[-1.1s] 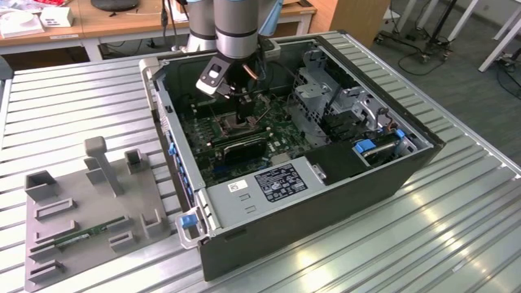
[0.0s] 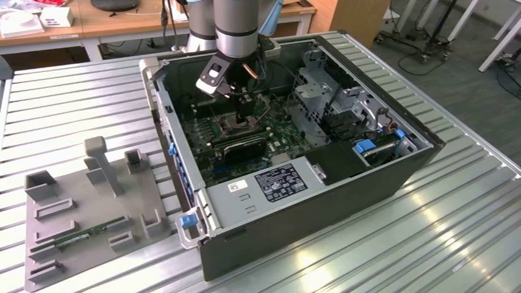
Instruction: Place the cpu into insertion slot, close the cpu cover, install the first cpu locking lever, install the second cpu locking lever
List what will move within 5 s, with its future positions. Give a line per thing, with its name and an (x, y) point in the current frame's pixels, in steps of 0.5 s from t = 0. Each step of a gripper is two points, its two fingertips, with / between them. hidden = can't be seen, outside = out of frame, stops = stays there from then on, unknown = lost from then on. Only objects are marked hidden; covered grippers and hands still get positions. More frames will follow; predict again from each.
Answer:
gripper: (241, 123)/(233, 109) (241, 123)/(233, 109) (240, 122)/(234, 112) (238, 119)/(236, 115) (237, 117)/(237, 117) (237, 117)/(237, 117) (237, 118)/(237, 118) stops

